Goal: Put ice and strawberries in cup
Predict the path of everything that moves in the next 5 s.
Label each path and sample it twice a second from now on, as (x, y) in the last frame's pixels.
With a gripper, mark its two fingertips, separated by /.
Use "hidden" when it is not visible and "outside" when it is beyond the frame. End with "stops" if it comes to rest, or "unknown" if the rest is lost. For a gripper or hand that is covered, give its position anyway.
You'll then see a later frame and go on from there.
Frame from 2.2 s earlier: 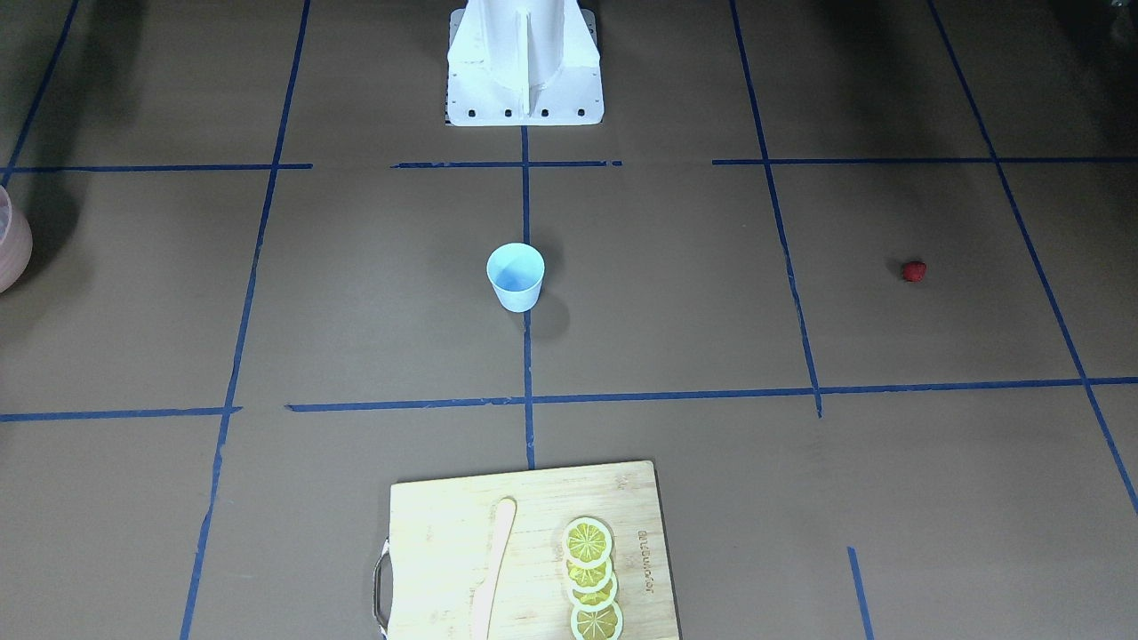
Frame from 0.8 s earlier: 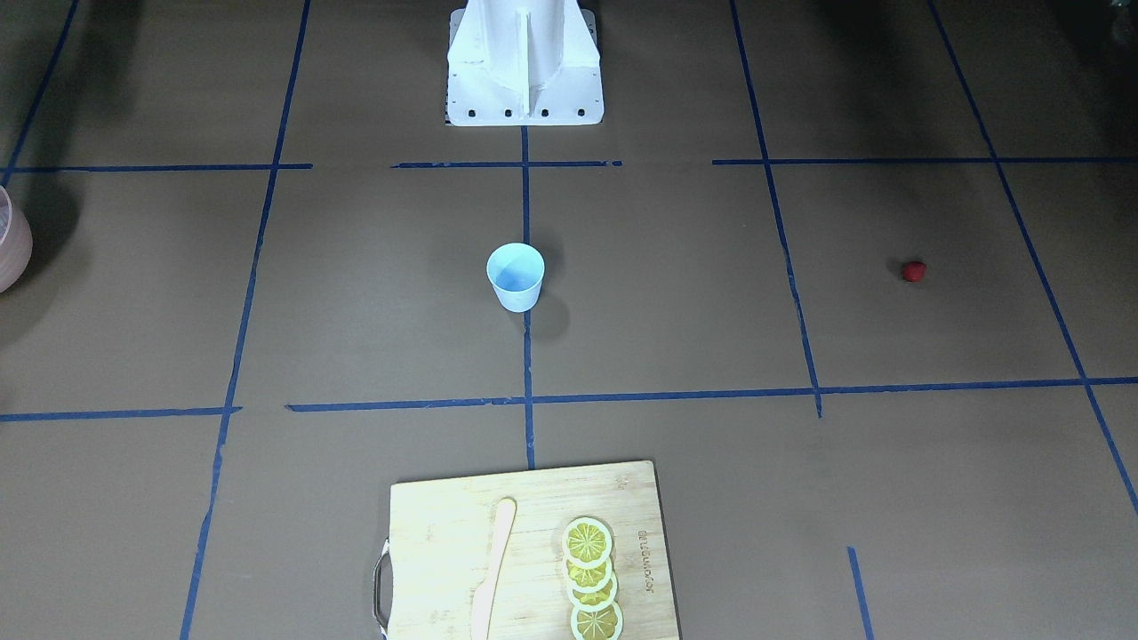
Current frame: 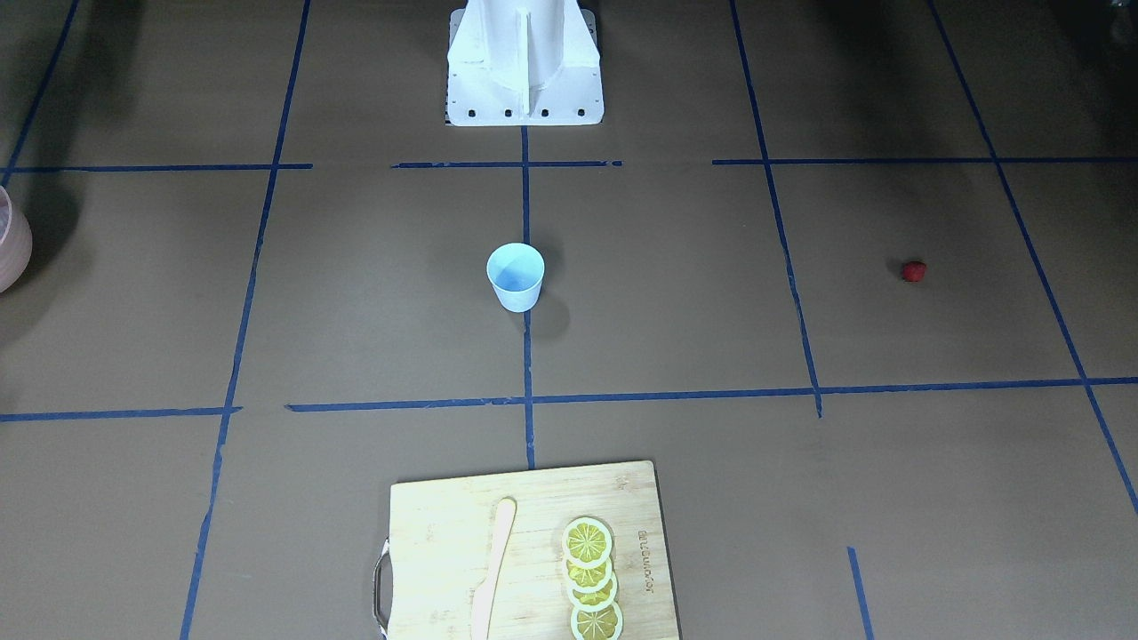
clear ice cube: hidden hidden hidden hidden hidden (274, 235) (371, 241) (468, 246) (511, 255) (516, 265) hidden
robot's right gripper: outside outside outside outside (109, 250)/(84, 258) (310, 227)/(288, 233) (460, 216)/(441, 218) (517, 234)/(499, 236) (523, 257)/(506, 259) (528, 261)/(511, 263) (546, 256)/(495, 261)

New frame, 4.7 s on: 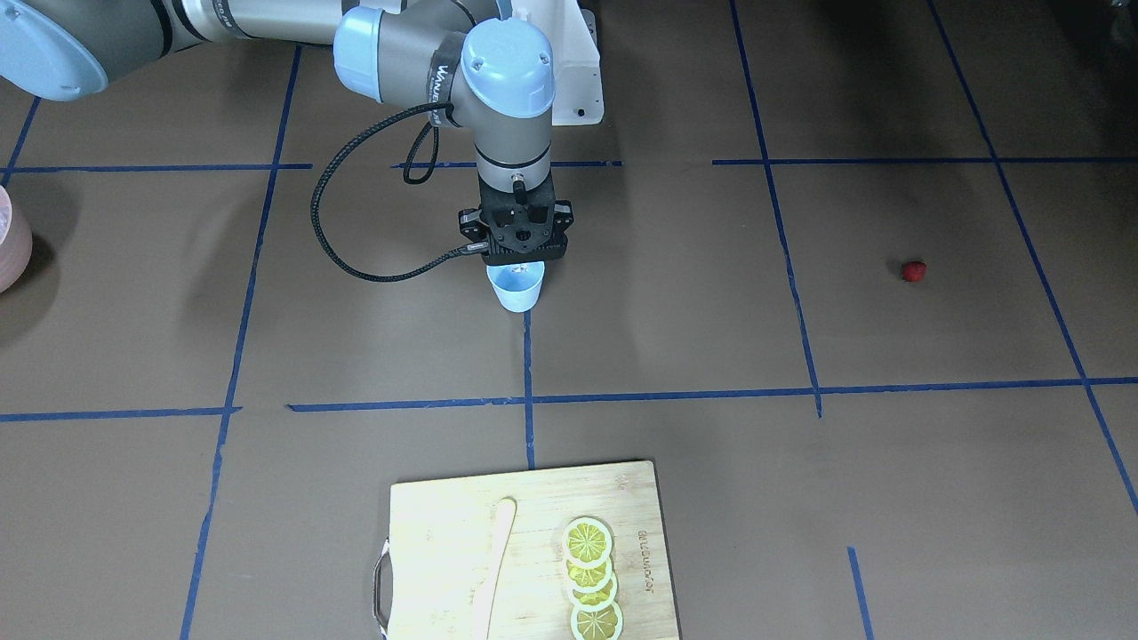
robot's right gripper: (531, 260)/(510, 263) (552, 253)/(488, 259) (556, 249)/(490, 256) (532, 245)/(461, 252) (384, 247)/(301, 257) (234, 254)/(143, 264) (77, 234)/outside (8, 201)/outside outside outside outside

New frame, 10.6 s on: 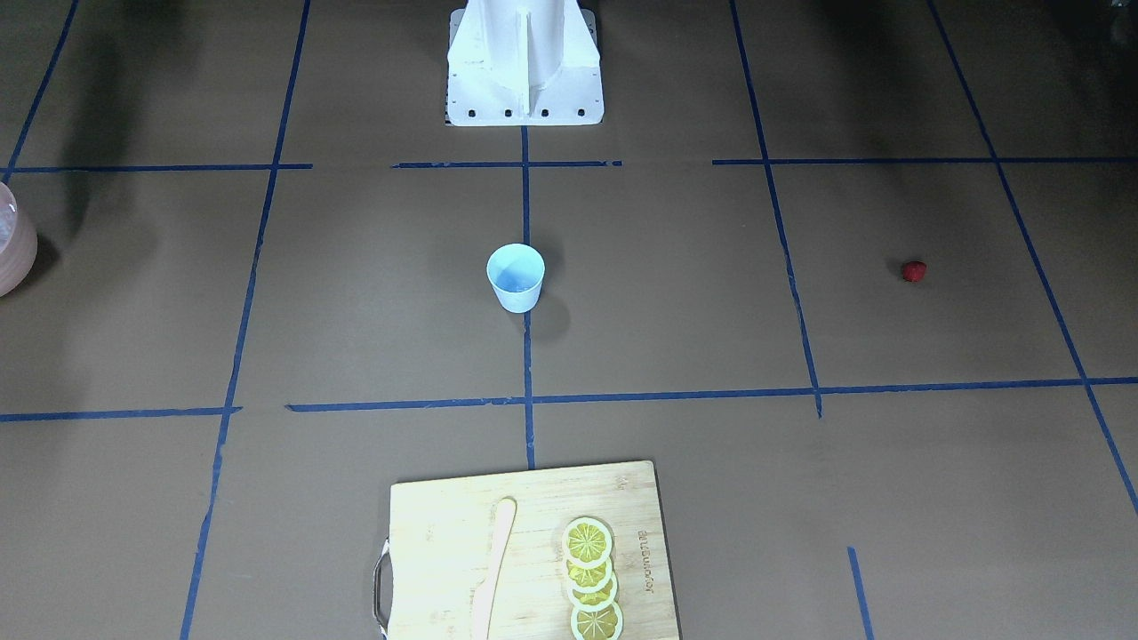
clear ice cube: hidden hidden hidden hidden hidden (444, 234) (487, 249) (512, 262) (512, 272) (512, 282) (512, 283)
robot's right gripper: outside outside outside (124, 204)/(101, 212) (343, 211)/(323, 215) (475, 231)/(458, 234) (516, 245)/(500, 248) (519, 249)/(503, 252) (538, 244)/(490, 252) (526, 232)/(457, 241) (362, 214)/(282, 225)

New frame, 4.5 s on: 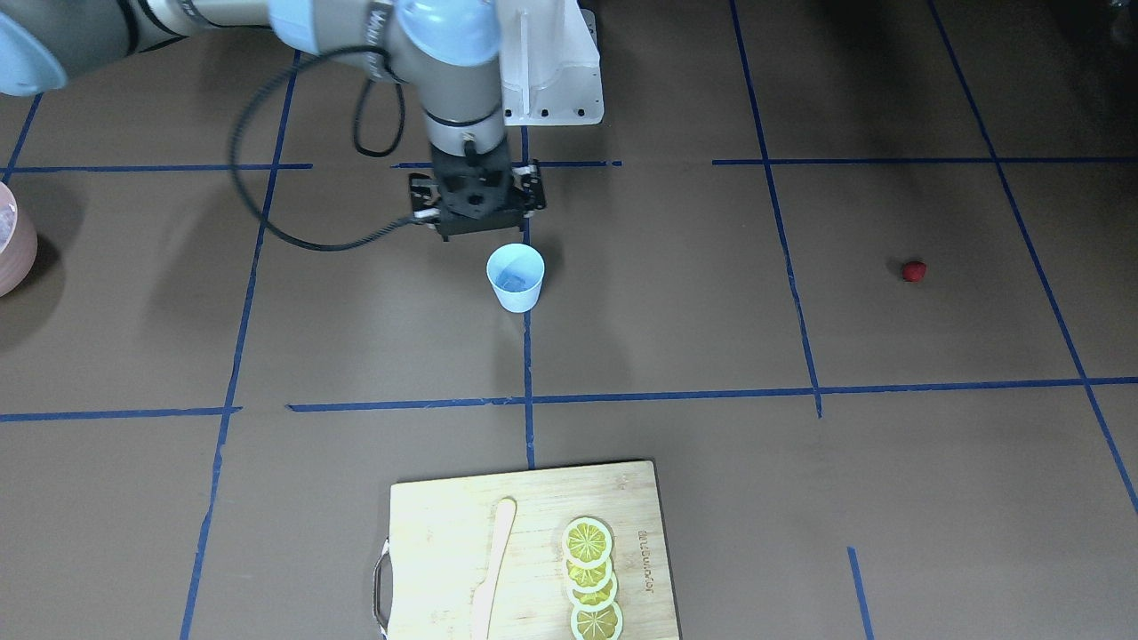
robot's right gripper: (519, 231)/(450, 240) (350, 214)/(269, 224) (154, 209)/(61, 224) outside outside outside outside outside stops

